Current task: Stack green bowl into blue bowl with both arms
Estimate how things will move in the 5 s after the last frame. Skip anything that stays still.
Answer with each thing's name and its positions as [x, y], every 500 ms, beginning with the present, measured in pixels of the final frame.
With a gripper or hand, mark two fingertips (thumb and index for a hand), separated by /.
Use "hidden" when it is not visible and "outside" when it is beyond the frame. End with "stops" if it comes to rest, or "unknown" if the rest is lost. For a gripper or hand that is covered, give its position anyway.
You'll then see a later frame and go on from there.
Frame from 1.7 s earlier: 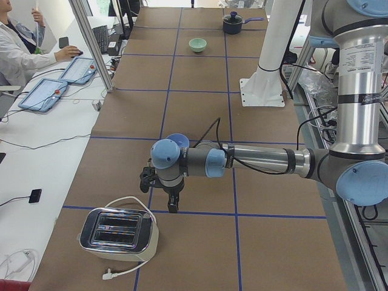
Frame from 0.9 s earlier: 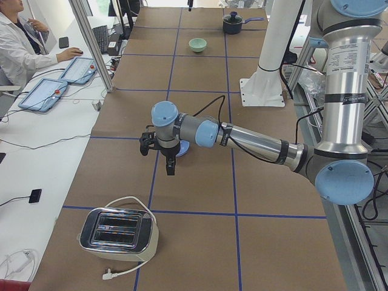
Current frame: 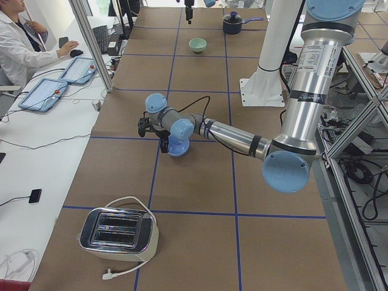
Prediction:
blue bowl: [177, 145] [177, 145] [177, 145] [177, 145] [177, 145] [177, 145] [177, 145] [177, 145] [174, 138] [171, 128] [174, 116]
human hand on the left: [72, 48]/[79, 44] [95, 35]/[101, 32] [100, 34]/[106, 31] [82, 34]/[88, 33] [61, 34]/[67, 36] [47, 38]/[53, 41] [44, 45]/[49, 48] [40, 52]/[46, 55] [39, 51]/[45, 55] [38, 49]/[46, 53] [38, 48]/[47, 52]
human hand on the right: [29, 22]/[26, 24] [30, 21]/[27, 23] [31, 20]/[28, 22] [30, 19]/[28, 21] [30, 19]/[27, 21] [30, 17]/[27, 19] [31, 14]/[28, 16] [32, 10]/[29, 13] [33, 12]/[30, 14] [34, 14]/[31, 16] [34, 15]/[31, 17]
robot's left gripper: [166, 151]/[168, 136] [168, 153]/[169, 138] [169, 156]/[170, 141] [172, 157]/[173, 143] [175, 160]/[176, 147] [175, 159]/[176, 150] [176, 159]/[177, 151] [176, 158]/[177, 152] [176, 153]/[176, 153] [173, 142]/[173, 141] [170, 120]/[170, 119]
robot's right gripper: [189, 24]/[187, 21] [192, 27]/[189, 24] [194, 33]/[192, 30] [197, 37]/[195, 34] [198, 38]/[196, 36] [198, 39]/[196, 37] [197, 40]/[196, 38] [196, 42]/[195, 40] [196, 41]/[196, 41] [196, 41]/[195, 41] [192, 39]/[191, 39]

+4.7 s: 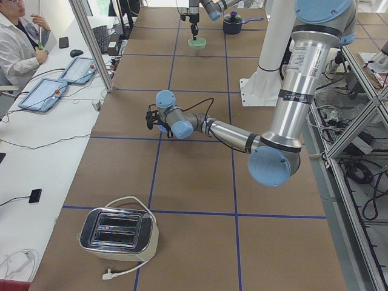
green bowl: [197, 44] [193, 44] [188, 45] [185, 46] [185, 49] [185, 52] [188, 55] [189, 62] [191, 70] [193, 77] [192, 78]
blue bowl: [170, 124] [177, 110] [185, 96] [190, 86] [190, 86] [190, 86] [190, 86] hidden hidden hidden hidden
robot's left gripper: [170, 134]/[170, 133] [174, 111]/[173, 111] [187, 98]/[187, 98] [191, 94]/[191, 94] [191, 93]/[191, 92] [190, 93]/[190, 91] [185, 95]/[185, 87] [176, 98]/[177, 90] [171, 105]/[172, 97] stops
robot's right gripper: [194, 40]/[194, 40] [189, 38]/[189, 38] [184, 38]/[184, 38] [183, 43]/[183, 43] [183, 45]/[183, 45] [184, 48]/[184, 47] [185, 51]/[185, 51] [189, 60]/[189, 60] [192, 68]/[191, 68] [190, 72]/[190, 72] [189, 73]/[189, 73]

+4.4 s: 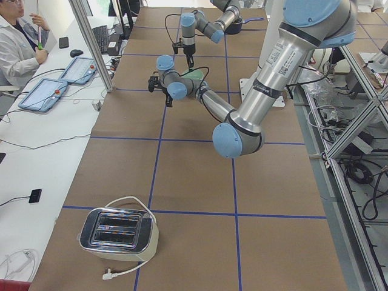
robot's left gripper: [170, 107]/[172, 98] [170, 107]/[172, 99] [171, 108]/[172, 100] [171, 108]/[172, 100] [171, 108]/[172, 100] [170, 108]/[172, 100] [170, 108]/[172, 100] [169, 108]/[171, 99] [160, 111]/[162, 101] [151, 123]/[156, 108] [148, 146]/[156, 130]
robot's right gripper: [190, 72]/[190, 72] [189, 73]/[189, 72] [188, 74]/[188, 74] [187, 75]/[187, 75] [187, 75]/[187, 75] [187, 75]/[186, 75] [187, 77]/[186, 74] [186, 76]/[184, 69] [176, 58]/[175, 53] [171, 42]/[170, 37] [173, 30]/[172, 24]

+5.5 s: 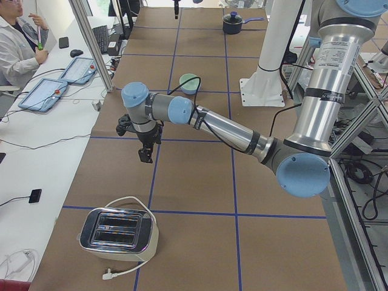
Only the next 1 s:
robot's left gripper: [150, 162]/[158, 144] [159, 180]/[167, 162] [170, 198]/[177, 179]
robot's right gripper: [176, 19]/[176, 13] [180, 9]/[179, 4] [186, 7]/[185, 1]

